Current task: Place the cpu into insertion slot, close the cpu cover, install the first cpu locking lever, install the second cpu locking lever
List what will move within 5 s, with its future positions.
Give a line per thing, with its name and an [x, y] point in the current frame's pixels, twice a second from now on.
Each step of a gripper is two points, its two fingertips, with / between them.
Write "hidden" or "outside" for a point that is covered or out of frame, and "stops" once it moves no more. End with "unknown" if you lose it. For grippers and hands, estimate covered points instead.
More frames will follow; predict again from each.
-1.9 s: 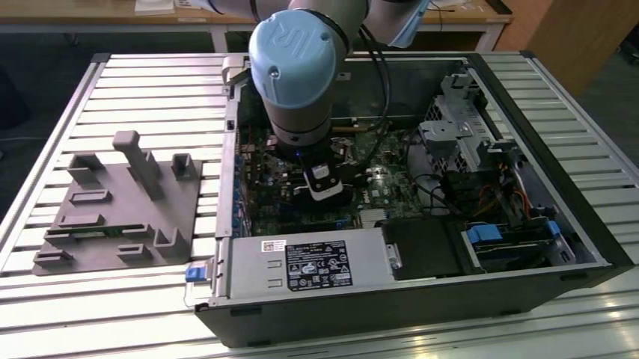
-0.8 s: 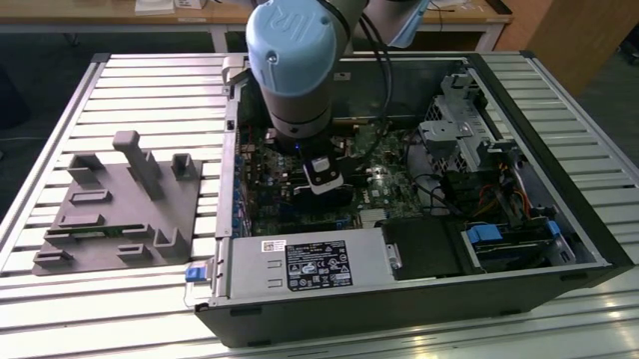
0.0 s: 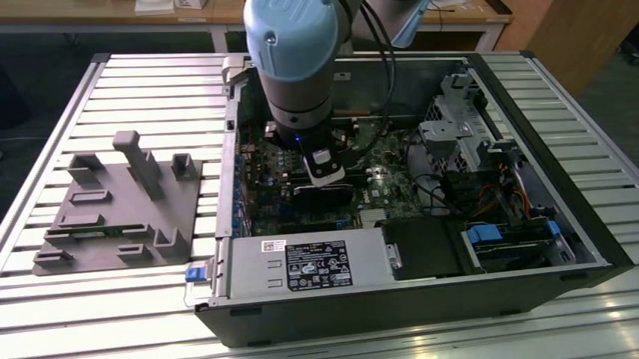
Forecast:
gripper: [310, 161]/[309, 161] [310, 161]/[309, 161] [314, 162]/[314, 162] [320, 163]/[320, 162] [323, 163]/[322, 163] [326, 165]/[326, 165] [329, 164]/[328, 164] [330, 161]/[329, 161] [331, 159]/[331, 159] stops

